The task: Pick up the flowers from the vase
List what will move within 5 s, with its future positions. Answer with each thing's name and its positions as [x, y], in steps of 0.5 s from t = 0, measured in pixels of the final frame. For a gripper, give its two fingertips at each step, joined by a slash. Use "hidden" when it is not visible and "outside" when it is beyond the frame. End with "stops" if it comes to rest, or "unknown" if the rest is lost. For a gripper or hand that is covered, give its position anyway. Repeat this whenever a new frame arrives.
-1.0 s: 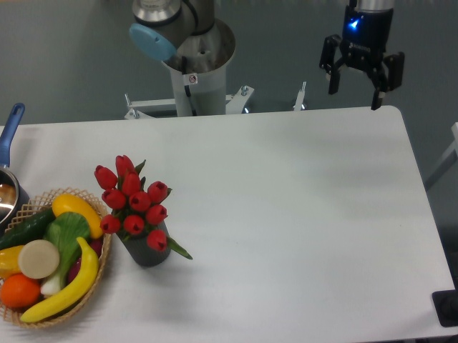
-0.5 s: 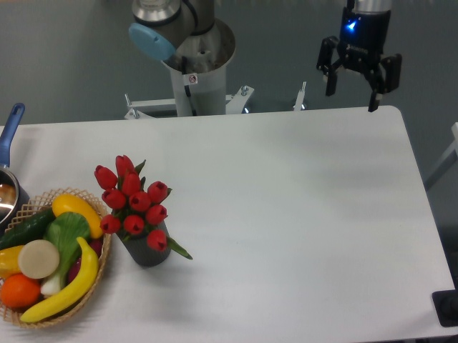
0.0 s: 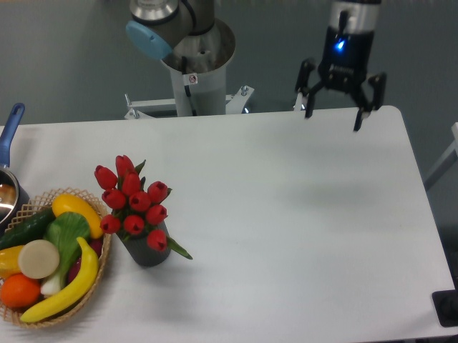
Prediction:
red tulip bouquet: [136, 205] [136, 205] [136, 205] [136, 205] [136, 205] [136, 205] [136, 205] [136, 205] [130, 209] [123, 212] [120, 209]
gripper: [355, 126]/[310, 115] [301, 179]/[261, 161] [245, 190]/[208, 165] [205, 193]/[173, 164] [188, 202]/[157, 170] [172, 214]/[145, 181] [158, 221]/[133, 186] [153, 226]/[129, 191] [145, 224]/[129, 200] [136, 219]/[127, 206] [133, 216]/[126, 205]

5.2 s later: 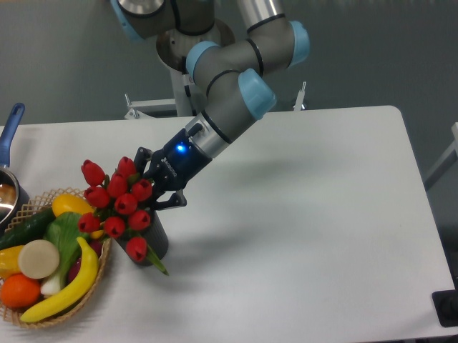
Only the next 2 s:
red tulip bouquet: [119, 208] [121, 195] [136, 173] [150, 151] [162, 134]
gripper: [131, 214]/[123, 203] [130, 203]/[121, 191] [137, 182]/[126, 171] [145, 167]/[132, 155] [169, 149]/[155, 138]

